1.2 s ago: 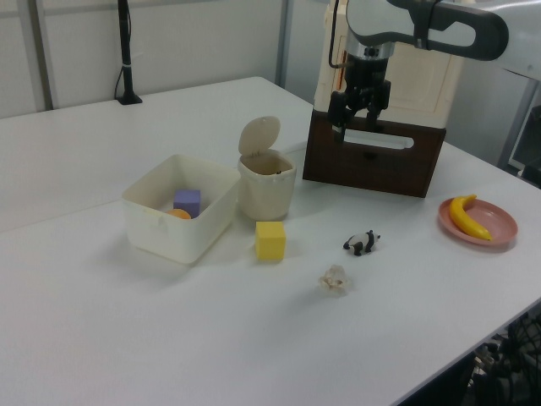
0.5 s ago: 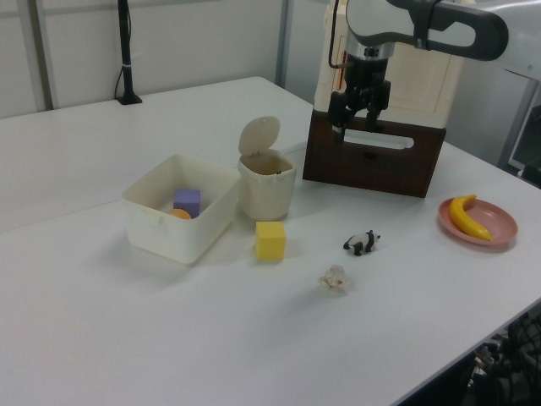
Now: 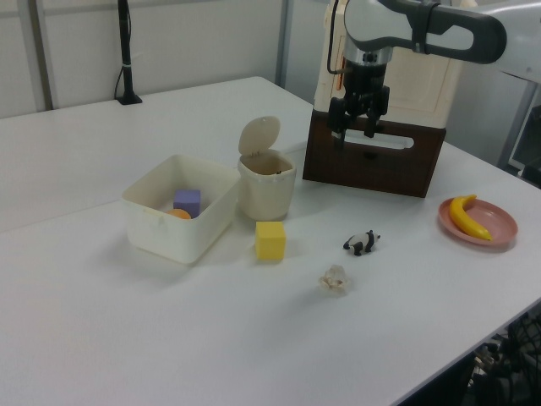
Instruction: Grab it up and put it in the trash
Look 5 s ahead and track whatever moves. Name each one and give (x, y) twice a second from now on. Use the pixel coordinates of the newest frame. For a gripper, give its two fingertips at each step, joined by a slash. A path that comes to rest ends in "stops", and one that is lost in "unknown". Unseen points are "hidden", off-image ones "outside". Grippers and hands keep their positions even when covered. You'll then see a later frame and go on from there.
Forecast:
crumpled white paper ball: (334, 279) (334, 279) (334, 279) (334, 280) (336, 284) (334, 275) (317, 233) (293, 167) (273, 142) (265, 137) hidden
gripper: (368, 137)/(339, 147) (367, 167)/(339, 180) (344, 225)/(319, 241) (336, 259)/(314, 275) (337, 275)/(327, 284) (332, 276)/(331, 277) (313, 226)/(312, 227) (291, 159)/(290, 160) (272, 123)/(271, 124) (277, 121)/(263, 126) (294, 135)/(272, 143)

